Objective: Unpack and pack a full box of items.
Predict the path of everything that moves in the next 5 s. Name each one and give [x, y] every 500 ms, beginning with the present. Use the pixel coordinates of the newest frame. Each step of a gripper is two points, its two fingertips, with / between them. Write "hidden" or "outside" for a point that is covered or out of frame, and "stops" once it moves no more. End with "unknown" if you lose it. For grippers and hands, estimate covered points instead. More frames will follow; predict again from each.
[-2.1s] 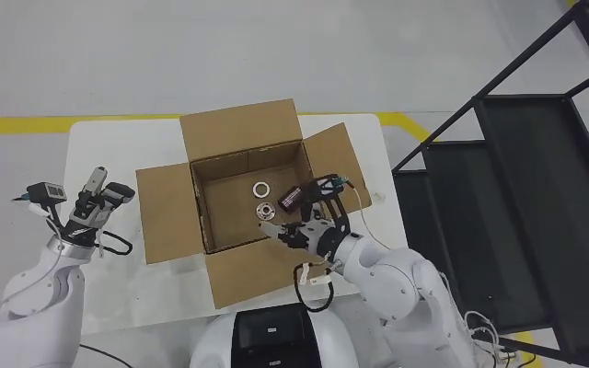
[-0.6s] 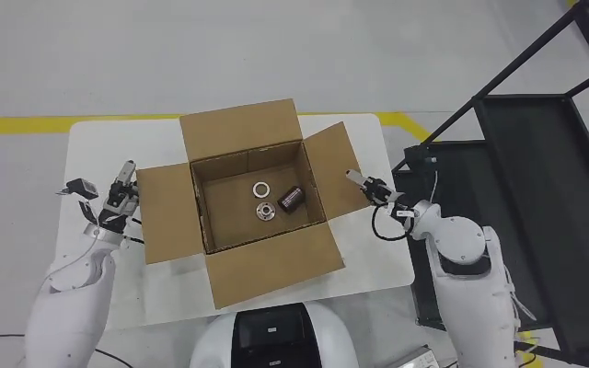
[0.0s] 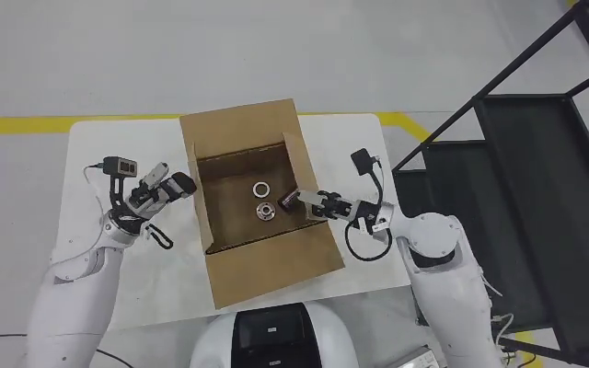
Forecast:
brown cardboard box: [258, 200] [258, 200] [258, 200] [257, 199] [254, 193] [252, 184] [251, 178] stops
robot's left gripper: [194, 177]/[162, 166] [224, 179]/[214, 167] [215, 172]/[194, 160] [154, 160]/[95, 153] [134, 162]/[65, 161] [159, 180]/[101, 181] [203, 198]/[180, 194] [208, 198]/[193, 195] [201, 207]/[185, 204] [206, 208]/[192, 207] [212, 211]/[201, 209]
robot's right gripper: [299, 194]/[314, 202] [272, 207]/[298, 213] [284, 200]/[307, 206] [326, 232]/[346, 243] [313, 245]/[315, 253] [302, 200]/[298, 216] [284, 190]/[292, 207] [294, 137]/[307, 156] [293, 107]/[309, 135] [290, 95]/[309, 124] [291, 91]/[301, 120]

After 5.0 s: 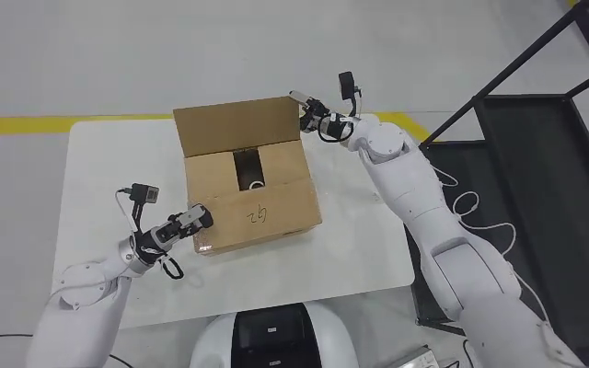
brown cardboard box: [248, 176] [249, 183] [250, 190] [251, 198] stops
robot's left gripper: [212, 211]/[201, 209] [217, 216]/[204, 216] [215, 212]/[200, 214] [205, 192]/[190, 187] [200, 194]/[191, 189] [206, 195]/[209, 191] [205, 196]/[218, 191] stops
robot's right gripper: [291, 91]/[301, 120] [290, 100]/[297, 126] [281, 125]/[293, 142] [276, 146]/[290, 158] [284, 150]/[296, 162] [293, 199]/[309, 198] [289, 225]/[310, 216] [290, 225]/[310, 218] [318, 192]/[327, 214] [327, 179]/[326, 211] [328, 177]/[325, 209]

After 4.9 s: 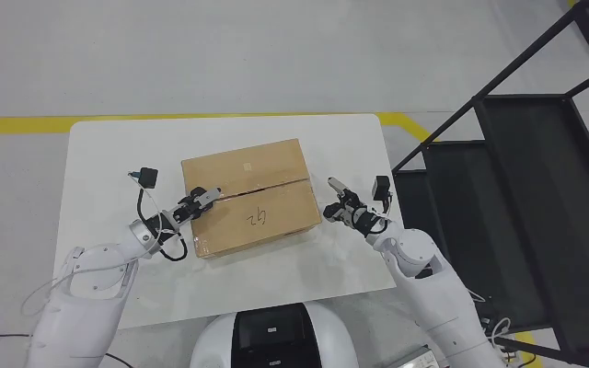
clear packing tape strip: hidden hidden [317, 187] [316, 184] [316, 180] [314, 177] [314, 178] [313, 181] [307, 176] [301, 169] [296, 166]
robot's right gripper: [330, 177]/[326, 209] [331, 178]/[323, 215] [341, 160]/[325, 194] [351, 144]/[320, 175] [353, 141]/[317, 174] [355, 136]/[315, 167] [340, 139]/[309, 171] [337, 150]/[318, 187] [326, 133]/[304, 171] [329, 122]/[300, 159] [320, 119]/[290, 157]

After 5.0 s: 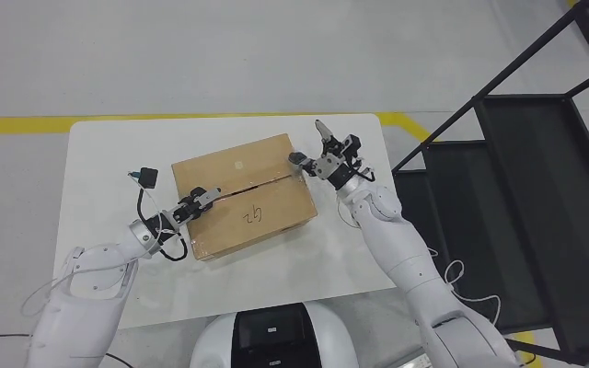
brown cardboard box: [245, 197] [245, 197] [245, 197] [245, 197] [245, 197] [245, 197] [245, 197] [245, 197] [243, 195] [230, 206] [227, 210]
clear packing tape strip: [296, 166] [285, 176] [283, 179] [282, 178] [276, 181] [275, 181] [278, 178] [277, 178] [272, 174] [261, 184] [258, 189]
robot's left gripper: [205, 197]/[219, 191] [205, 197]/[219, 191] [205, 197]/[219, 191] [205, 197]/[219, 191] [205, 197]/[219, 191] [192, 189]/[193, 185] [182, 188]/[179, 181] [180, 188]/[178, 181] [178, 189]/[176, 182] [180, 189]/[179, 182] [169, 184]/[170, 176]
robot's right gripper: [320, 119]/[290, 157] [296, 134]/[274, 174] [273, 146]/[262, 185] [275, 134]/[265, 172] [258, 142]/[258, 179] [241, 153]/[247, 188] [262, 131]/[265, 167] [258, 140]/[264, 176] [249, 158]/[249, 159] [234, 180]/[234, 180] [227, 186]/[227, 186]

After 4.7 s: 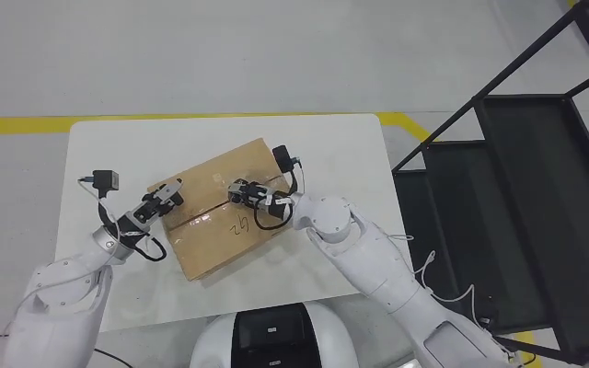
clear packing tape strip: [257, 189] [260, 190] [262, 191] [265, 192] [265, 192] [265, 192] [265, 192] [265, 192] [265, 192] [263, 194] [257, 201]
robot's left gripper: [179, 189]/[178, 182] [155, 191]/[154, 179] [171, 197]/[174, 179] [153, 194]/[149, 176] [143, 203]/[141, 186] [145, 203]/[144, 187] [150, 218]/[158, 208] [154, 226]/[152, 216] [170, 225]/[165, 213] [174, 218]/[162, 205] [178, 213]/[169, 199]

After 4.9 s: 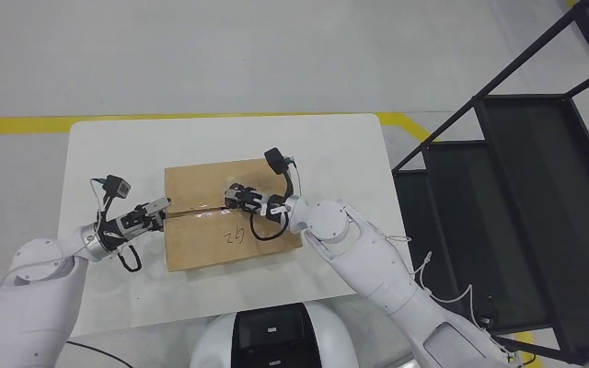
clear packing tape strip: [258, 200] [255, 206] [251, 210] [246, 210] [243, 210] stops
robot's left gripper: [178, 214]/[168, 200] [178, 212]/[170, 199] [179, 211]/[171, 199] [177, 207]/[165, 192] [163, 197]/[138, 176] [106, 190]/[54, 171] [101, 195]/[47, 177] [101, 198]/[45, 181] [102, 199]/[45, 183] [118, 196]/[66, 179] [111, 186]/[55, 165]
robot's right gripper: [223, 193]/[224, 193] [216, 201]/[228, 205] [202, 200]/[233, 209] [180, 205]/[215, 209] [169, 196]/[205, 201] [164, 197]/[200, 203] [147, 192]/[185, 199] [128, 199]/[171, 205] [115, 201]/[162, 207] [156, 171]/[181, 181] [298, 155]/[299, 167]

